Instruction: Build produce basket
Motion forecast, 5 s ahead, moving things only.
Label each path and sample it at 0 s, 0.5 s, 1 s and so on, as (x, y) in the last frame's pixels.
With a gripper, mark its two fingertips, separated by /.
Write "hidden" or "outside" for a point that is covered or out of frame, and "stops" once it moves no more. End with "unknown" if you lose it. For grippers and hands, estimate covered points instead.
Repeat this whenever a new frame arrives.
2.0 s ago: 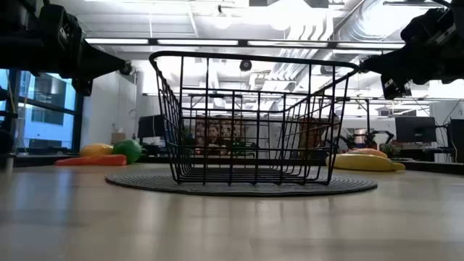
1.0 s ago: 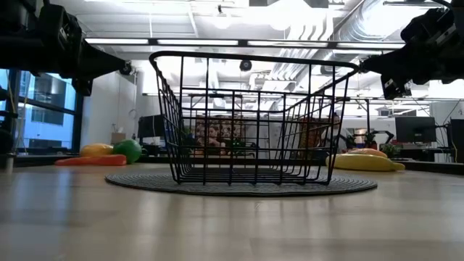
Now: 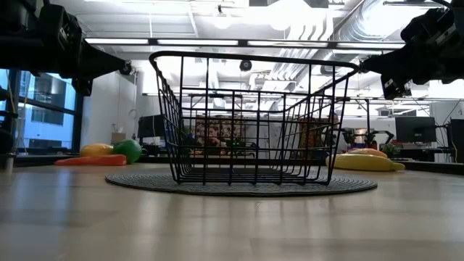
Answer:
robot's left gripper: (126, 65)/(126, 65) (126, 65)/(126, 65) (126, 65)/(126, 65) (124, 60)/(124, 60) (125, 57)/(125, 57) (129, 11)/(129, 5) outside outside stops
robot's right gripper: (362, 68)/(362, 68) (362, 68)/(362, 68) (362, 68)/(362, 68) (362, 68)/(362, 68) (362, 68)/(362, 68) (362, 68)/(362, 68) (362, 68)/(362, 68) (362, 68)/(362, 68) (359, 66)/(359, 66) (374, 10)/(374, 10) outside

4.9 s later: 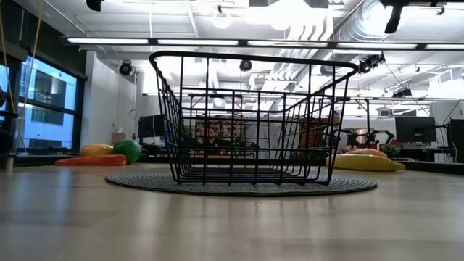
robot's left gripper: outside outside outside outside (161, 3)/outside (138, 89)/(144, 87) (116, 132)/(122, 136) (101, 152)/(108, 157) (101, 156)/(105, 161) stops
robot's right gripper: outside (331, 11)/(331, 13) (329, 6)/(330, 27) outside/(328, 17) outside/(328, 8) outside/(328, 13) outside/(328, 15) outside/(328, 17) (323, 6)/(322, 25) stops

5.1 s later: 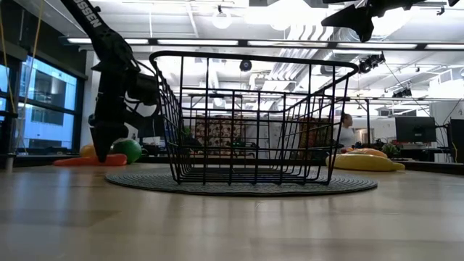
orange carrot: (92, 160) (116, 138) (170, 47) (188, 15) (192, 3) (202, 6) (226, 24) (230, 77) (214, 129) (212, 143) (210, 157)
round grey placemat: (241, 182) (241, 182) (241, 182) (241, 182) (241, 182) (241, 182) (241, 182) (241, 182) (243, 182) (247, 181) (252, 180)
robot's left gripper: (101, 158)/(102, 160) (124, 132)/(126, 132) (175, 45)/(177, 42) outside outside outside (235, 4)/(233, 2) (220, 98)/(213, 100) (210, 135)/(202, 136) (207, 141)/(199, 142) (212, 140)/(199, 142)
robot's right gripper: (323, 3)/(322, 23) (323, 3)/(322, 23) (323, 4)/(322, 22) (323, 0)/(322, 20) outside/(320, 1) stops

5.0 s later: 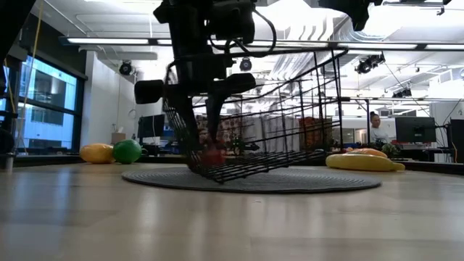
orange carrot: (210, 157) (202, 161) (210, 163) (210, 163) (210, 163) (210, 163) (207, 164) (203, 163) stops
black wire basket: (255, 115) (250, 123) (254, 125) (254, 125) (254, 125) (254, 125) (249, 123) (236, 124) (231, 124) stops
round grey placemat: (252, 180) (241, 178) (237, 178) stops
robot's left gripper: (212, 140)/(199, 142) (225, 129)/(206, 133) (255, 73)/(245, 78) (236, 0)/outside outside outside outside (167, 45)/(167, 45) (173, 68)/(173, 68) (183, 13)/(183, 13) (184, 17)/(184, 17)
robot's right gripper: outside/(320, 3) outside/(320, 3) outside/(319, 5) (299, 46)/(305, 59) (308, 95)/(309, 95) (325, 111)/(325, 111) (335, 101)/(335, 101) (319, 102)/(319, 102) (330, 91)/(330, 91) (348, 102)/(351, 104) (365, 146)/(374, 144)

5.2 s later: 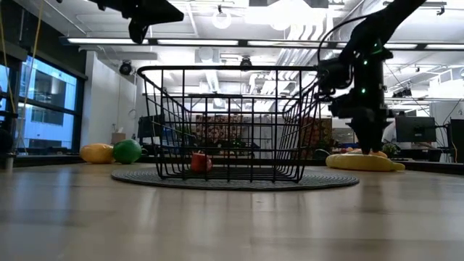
yellow banana: (365, 162) (367, 162) (369, 162) (366, 152) (338, 100) (311, 49) (289, 7) (290, 4) (291, 1) (252, 13) (253, 65)
robot's left gripper: (184, 18)/(184, 18) (183, 22)/(183, 21) (183, 22)/(183, 22) (183, 22)/(183, 22) (183, 23)/(183, 23) (183, 21)/(183, 21) outside outside outside outside outside
robot's right gripper: (365, 154)/(374, 152) (366, 164)/(374, 160) (369, 168)/(376, 164) (371, 167)/(375, 165) (345, 137)/(350, 137) (299, 57)/(302, 64) outside outside outside outside (245, 54)/(257, 63)

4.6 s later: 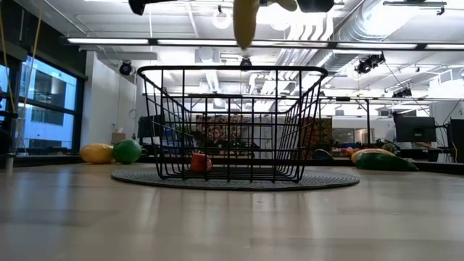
orange carrot: (201, 163) (201, 163) (201, 163) (201, 163) (201, 160) (216, 161) (227, 164) (231, 164) (235, 164) (237, 163) (240, 163)
yellow banana: (252, 13) (253, 78) (255, 94) (257, 111) (259, 127) (259, 134) (264, 135) (267, 140) (273, 148) (282, 156) (284, 160)
black wire basket: (231, 124) (231, 124) (231, 124) (231, 124) (234, 122) (249, 122) (259, 123) (265, 123) (270, 123) (272, 123) (275, 124)
round grey placemat: (235, 178) (235, 178) (235, 178) (235, 178) (235, 178) (245, 179) (252, 179) (255, 179) (258, 179) (260, 179) (263, 179)
robot's right gripper: outside/(264, 4) (246, 68)/(258, 75) (249, 93)/(261, 98) (248, 105)/(260, 110) (244, 123)/(257, 127) (243, 129)/(256, 132) (254, 130)/(268, 132) (259, 137)/(272, 139) (254, 152)/(268, 154) (272, 157)/(285, 158) (264, 157)/(279, 158)

